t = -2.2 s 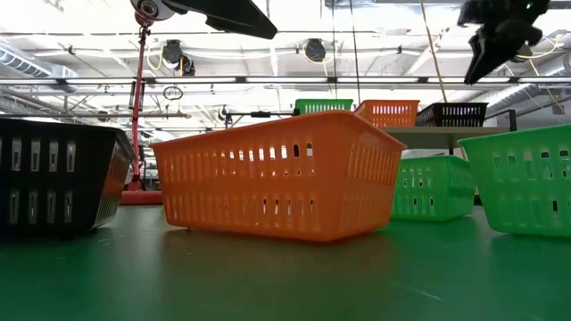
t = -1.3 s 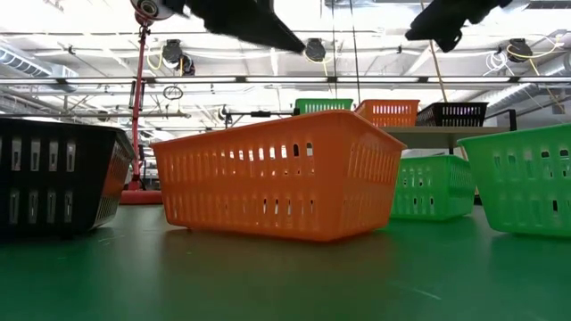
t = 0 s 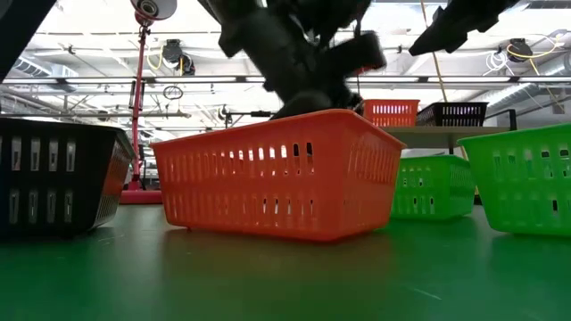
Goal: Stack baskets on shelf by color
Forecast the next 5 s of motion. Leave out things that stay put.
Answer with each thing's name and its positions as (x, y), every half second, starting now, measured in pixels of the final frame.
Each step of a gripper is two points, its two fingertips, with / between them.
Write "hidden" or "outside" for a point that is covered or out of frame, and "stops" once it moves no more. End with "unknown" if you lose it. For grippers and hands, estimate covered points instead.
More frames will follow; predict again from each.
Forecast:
green plastic basket: (418, 187) (371, 150) (333, 60) (318, 25) (319, 49) (320, 74) (319, 86) (321, 96) (323, 112) stops
robot's left gripper: (375, 174)/(369, 183) (356, 139)/(355, 140) (317, 25)/(317, 25) (310, 7)/(310, 7) (319, 39)/(319, 39) (321, 73)/(321, 73) (317, 80)/(317, 80) (320, 90)/(320, 90) (318, 88)/(320, 89) (277, 81)/(278, 78) (246, 127)/(245, 126)
robot's right gripper: (416, 41)/(412, 48) (417, 39)/(413, 45) (428, 13)/(423, 19) (433, 15)/(426, 18) (435, 18)/(428, 22) (435, 18)/(428, 21) (435, 18)/(428, 21) (435, 18)/(428, 21) (435, 18)/(428, 21) (438, 19)/(431, 23) (448, 15)/(439, 23)

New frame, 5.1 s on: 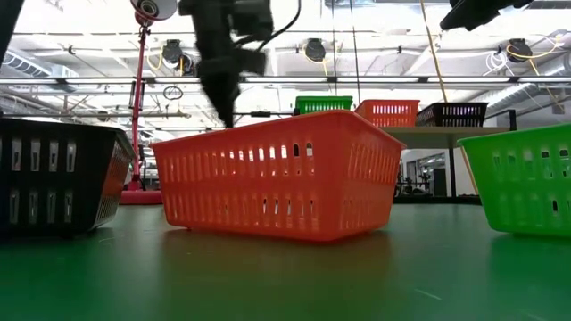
orange plastic basket: hidden hidden hidden hidden (203, 178) (232, 169) hidden hidden hidden hidden (287, 100)
robot's left gripper: (232, 132)/(230, 131) (165, 162)/(147, 163) (175, 170)/(156, 172) (172, 178)/(152, 180) (169, 178)/(168, 178) (217, 151)/(217, 151) (255, 154)/(255, 154) (273, 142)/(272, 142) (226, 120)/(225, 118) (218, 110)/(218, 107) (199, 106)/(197, 104)
robot's right gripper: (448, 16)/(440, 24) (447, 16)/(439, 24) (446, 13)/(437, 20) (445, 11)/(436, 18) (438, 1)/(430, 9) (346, 25)/(346, 29) (273, 85)/(277, 88) (285, 128)/(287, 124) (294, 151)/(294, 148) (294, 167)/(293, 166) (301, 132)/(301, 132)

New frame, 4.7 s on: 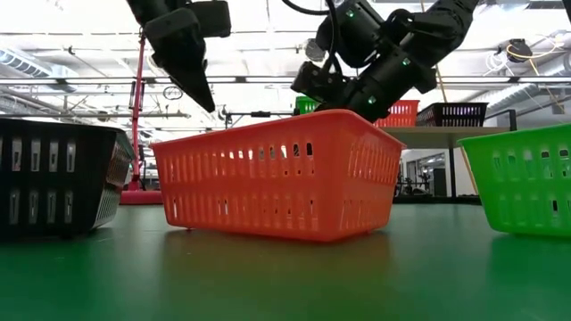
orange plastic basket: hidden (287, 100) (339, 43) (368, 22) (371, 44) (376, 75) (383, 96) (384, 99) (385, 102) (385, 106) (385, 110)
robot's left gripper: (214, 112)/(213, 109) (191, 103)/(190, 101) (203, 107)/(202, 103) (232, 92)/(228, 86) (236, 86)/(232, 79) (233, 83)/(229, 75) (233, 83)/(229, 75) (234, 83)/(229, 75) (233, 83)/(229, 75) (216, 80)/(207, 73) (132, 64)/(109, 46)
robot's right gripper: (293, 165)/(293, 165) (309, 82)/(309, 82) (359, 20)/(359, 20) (386, 5)/(386, 5) (386, 30)/(386, 29) (391, 58)/(391, 58) (395, 81)/(395, 81) (394, 87)/(393, 86) (394, 83)/(392, 82) (395, 26)/(392, 31) (388, 27)/(384, 35)

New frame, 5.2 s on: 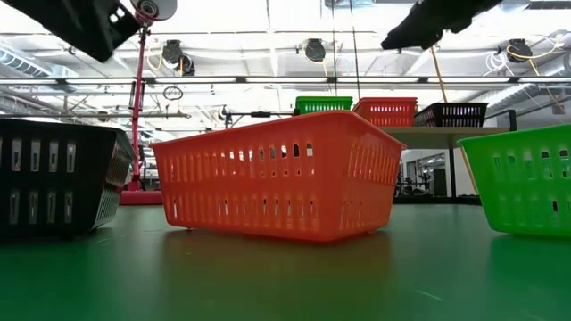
black plastic basket: (52, 177) (52, 177) (52, 177) (52, 177) (52, 177) (58, 178) (73, 184) (73, 184) (73, 184) (80, 184) (100, 185)
orange plastic basket: (278, 177) (278, 177) (278, 177) (278, 177) (278, 177) (283, 177) (301, 177) stops
robot's left gripper: (106, 59)/(74, 38) outside outside outside (90, 105)/(17, 103) (155, 166)/(126, 175) (132, 147)/(117, 159) outside outside outside (33, 167)/outside
robot's right gripper: (391, 33)/(386, 41) (401, 7)/(393, 20) (403, 6)/(393, 18) (403, 6)/(393, 18) (403, 6)/(393, 18) (403, 6)/(394, 18) (404, 7)/(394, 19) (404, 7)/(395, 19) (404, 7)/(394, 19) outside/(390, 9) outside/(391, 1)

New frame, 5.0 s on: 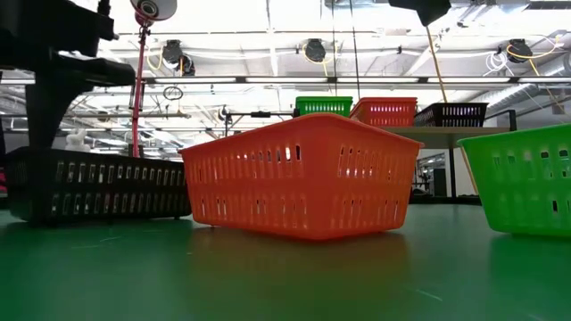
black plastic basket: (100, 185) (153, 144) (206, 103) (261, 83) (277, 86) (278, 72) (316, 55) (375, 44) (406, 66) (423, 75) (435, 86)
robot's left gripper: (33, 167)/outside (14, 181)/(11, 182) (131, 97)/(130, 97) (239, 78)/(238, 78) (258, 70)/(256, 71) (268, 52)/(267, 53) (277, 9)/(276, 10) (247, 27)/(245, 28) (257, 61)/(254, 62) (260, 59)/(256, 59) (261, 57)/(257, 56)
robot's right gripper: outside/(391, 1) outside outside (265, 14)/(271, 21) (278, 60)/(284, 62) (286, 71)/(286, 71) (334, 43)/(334, 43) (396, 31)/(396, 31) (423, 55)/(423, 55) (438, 62)/(438, 62) (449, 70)/(449, 70)

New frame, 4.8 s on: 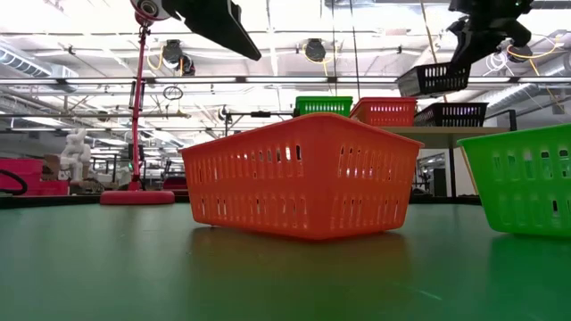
black plastic basket: (434, 81) (437, 94) (444, 96) (447, 110) (448, 112) stops
robot's left gripper: (261, 58)/(257, 57) (262, 56)/(258, 55) (264, 54)/(259, 51) (267, 49)/(262, 45) (275, 38)/(271, 33) (275, 38)/(271, 32) (275, 38)/(270, 33) (275, 38)/(269, 31) (284, 51)/(274, 40) (260, 66)/(241, 45) (359, 90)/(374, 74)
robot's right gripper: (448, 69)/(448, 69) (453, 80)/(453, 80) (455, 84)/(455, 84) (461, 80)/(458, 80) (490, 105)/(489, 105) (482, 114)/(482, 114) (479, 111)/(479, 111) (465, 92)/(465, 92) (435, 35)/(435, 35) (395, 36)/(395, 36) (409, 4)/(409, 4)

